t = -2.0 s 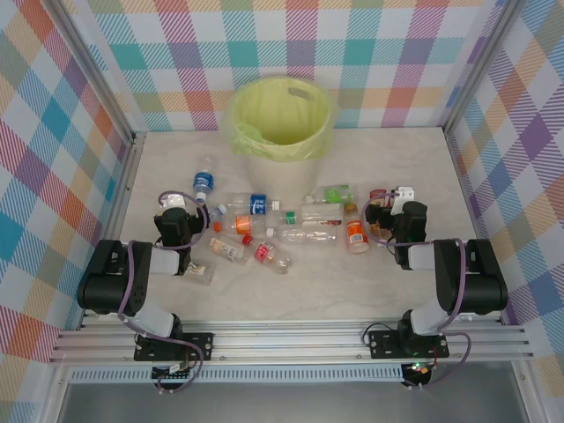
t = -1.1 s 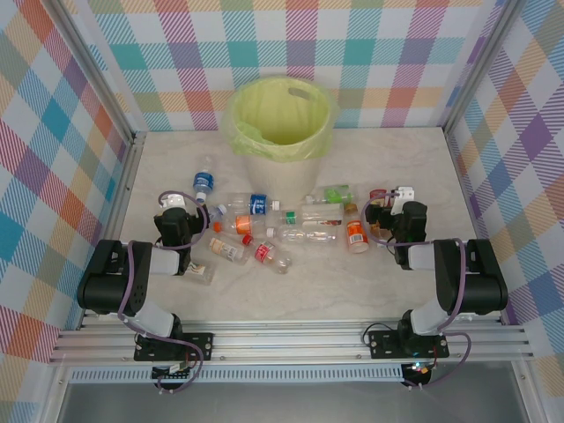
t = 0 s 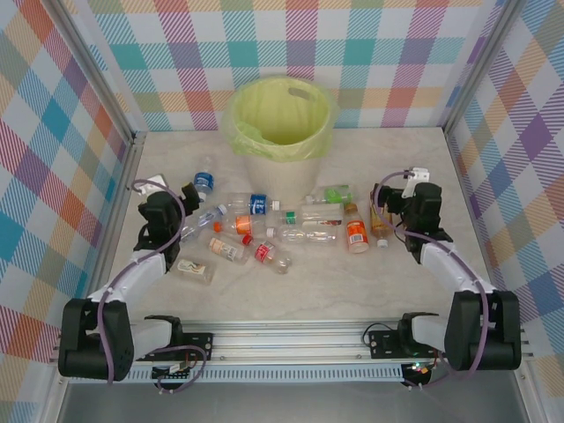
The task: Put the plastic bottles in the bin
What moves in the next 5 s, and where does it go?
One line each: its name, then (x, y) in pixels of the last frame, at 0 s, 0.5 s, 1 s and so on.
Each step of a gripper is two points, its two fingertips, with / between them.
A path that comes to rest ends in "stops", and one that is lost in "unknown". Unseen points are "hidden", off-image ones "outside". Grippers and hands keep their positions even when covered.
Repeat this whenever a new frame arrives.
brown coffee bottle with cream cap: hidden (415, 217) (411, 204) (391, 161) (319, 105) (286, 93) hidden hidden hidden hidden hidden
robot's left gripper: (156, 199)/(186, 187) (161, 214)/(186, 195) (160, 218)/(185, 198) (166, 223)/(189, 202) (161, 231)/(186, 209) (156, 244)/(180, 220) (151, 257)/(176, 233) (161, 277)/(182, 248) (186, 281)/(197, 256) (190, 283)/(200, 268) (186, 275)/(196, 263)
robot's right gripper: (381, 185)/(412, 188) (406, 206)/(434, 219) (407, 214)/(421, 219) (390, 172)/(403, 177) (315, 115)/(326, 114) (278, 101)/(293, 99) (273, 115)/(292, 111) (302, 135)/(330, 125) (329, 156)/(362, 150) stops

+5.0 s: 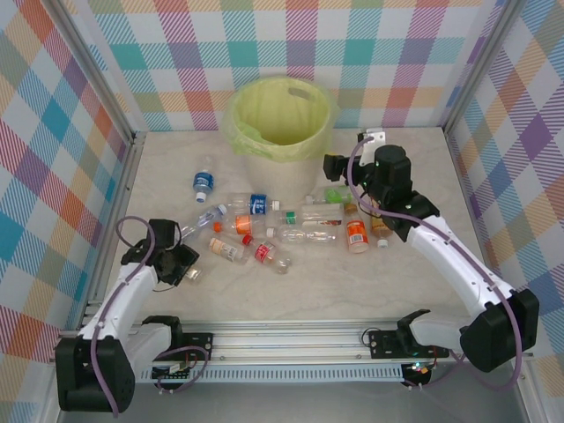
cream-label bottle with green cap: (182, 265) (166, 229) (214, 133) (249, 109) (254, 109) hidden hidden hidden hidden hidden hidden
red and gold bottle with white cap: (381, 217) (381, 217) (381, 217) (381, 217) (381, 217) (381, 217) (381, 217) (381, 217) (381, 217) (383, 217) (389, 203)
robot's left gripper: (183, 272)/(193, 259) (171, 232)/(179, 219) (222, 133)/(232, 128) (254, 102)/(268, 100) (248, 112)/(263, 110) (244, 121)/(266, 119) (248, 124)/(279, 122) (229, 112)/(263, 112) (229, 131)/(262, 127) (207, 148)/(238, 140) (173, 184)/(206, 172)
robot's right gripper: (330, 154)/(363, 150) (342, 167)/(374, 169) (343, 166)/(375, 171) (348, 163)/(380, 169) (350, 166)/(382, 172) (353, 172)/(386, 178) (356, 183)/(388, 190) (369, 205)/(399, 214) (372, 221)/(401, 228) (372, 215)/(394, 218) (381, 205)/(398, 208)

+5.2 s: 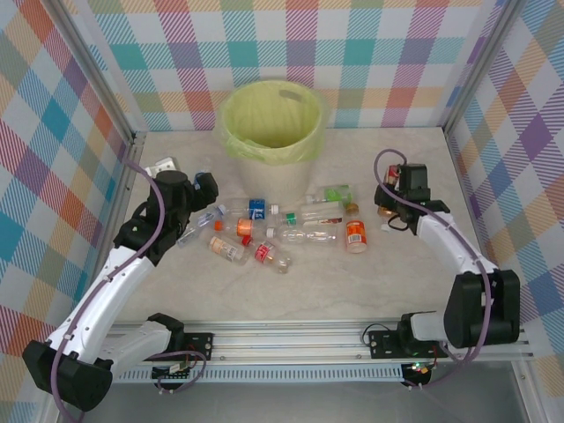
red and gold bottle with white cap: (391, 196) (368, 171) (324, 131) (280, 92) hidden hidden (299, 139) stops
white bin with green liner: (273, 141) (273, 141) (273, 141) (273, 141) (286, 140) (291, 139) stops
robot's left gripper: (171, 192)/(204, 179) (171, 202)/(203, 188) (170, 206)/(201, 191) (168, 212)/(198, 196) (171, 215)/(200, 198) (174, 215)/(202, 198) (170, 222)/(196, 203) (178, 234)/(198, 210) (209, 264)/(227, 239) (213, 260)/(230, 237) (217, 260)/(230, 248)
robot's right gripper: (383, 193)/(399, 196) (356, 165)/(370, 166) (302, 112)/(312, 107) (271, 92)/(286, 88) (297, 114)/(315, 109) (300, 116)/(326, 108) (291, 114)/(323, 104) (290, 131)/(321, 120) (305, 165)/(334, 152) (308, 169)/(337, 158) (306, 170)/(335, 159)

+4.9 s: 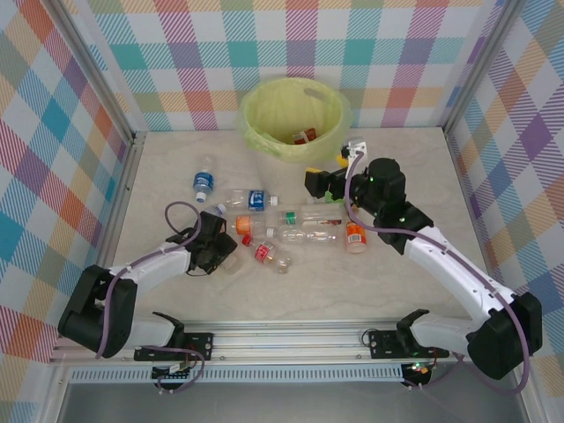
clear bottle with peach label: (221, 252) (220, 245) (217, 189) (219, 126) (246, 86) (264, 93) hidden hidden hidden hidden hidden
robot's left gripper: (216, 261)/(230, 247) (218, 250)/(231, 240) (223, 209)/(236, 200) (218, 129)/(234, 124) (243, 89)/(261, 88) (259, 103)/(275, 105) (260, 108)/(283, 111) (257, 106)/(289, 109) (251, 105)/(283, 106) (236, 111)/(269, 112) (210, 132)/(242, 125)
robot's right gripper: (307, 170)/(335, 159) (307, 166)/(336, 156) (312, 161)/(341, 155) (319, 161)/(350, 155) (324, 163)/(355, 157) (335, 165)/(368, 160) (334, 168)/(367, 164) (336, 173)/(370, 172) (342, 200)/(374, 202) (347, 230)/(375, 233) (345, 235)/(369, 237)

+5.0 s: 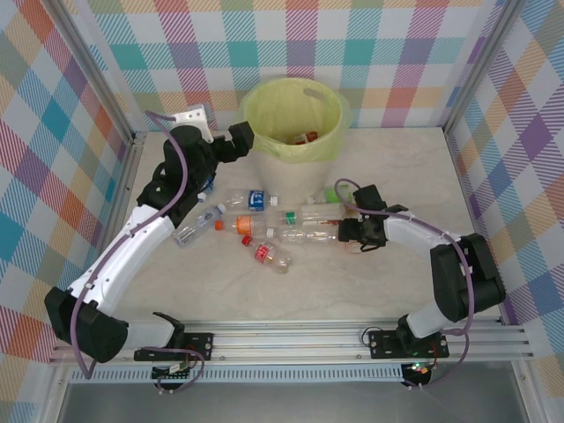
orange-label bottle with gold cap: (355, 229) (358, 228) (363, 219) (367, 196) (342, 156) (317, 117) (300, 98) (300, 119) (295, 135) hidden hidden
robot's left gripper: (211, 131)/(243, 124) (188, 162)/(219, 150) (178, 177)/(208, 162) (179, 180)/(206, 164) (186, 189)/(212, 173) (179, 194)/(204, 177) (173, 200)/(197, 182) (165, 204)/(190, 185) (159, 212)/(182, 191) (166, 223)/(186, 202) (172, 227)/(191, 206)
robot's right gripper: (345, 235)/(369, 237) (347, 236)/(370, 238) (354, 228)/(371, 231) (356, 200)/(373, 204) (342, 141)/(359, 142) (307, 102)/(322, 100) (292, 111)/(308, 108) (295, 124)/(313, 118) (291, 122)/(313, 115) (290, 108)/(321, 99) (306, 142)/(337, 131)

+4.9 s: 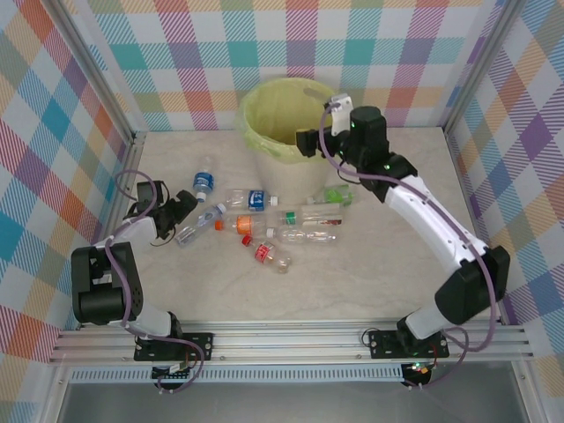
slim bluish clear bottle with white cap: (200, 225) (204, 228) (205, 223) (206, 218) (208, 209) (209, 186) (216, 138) (265, 103) (273, 97) (276, 95) hidden
robot's left gripper: (171, 224)/(190, 203) (182, 239)/(204, 220) (187, 253)/(214, 240) (188, 252)/(210, 244) (196, 236)/(211, 231) (199, 226)/(213, 222) (203, 173)/(217, 170) (240, 126)/(255, 130) (244, 112)/(258, 119) (245, 104)/(266, 117) (254, 109)/(283, 123)
robot's right gripper: (300, 131)/(332, 120) (316, 152)/(348, 142) (317, 148)/(349, 140) (320, 149)/(352, 143) (321, 150)/(354, 145) (321, 150)/(354, 145) (323, 150)/(357, 145) (330, 152)/(364, 147) (340, 154)/(376, 150) (342, 157)/(378, 153) (342, 160)/(377, 156)

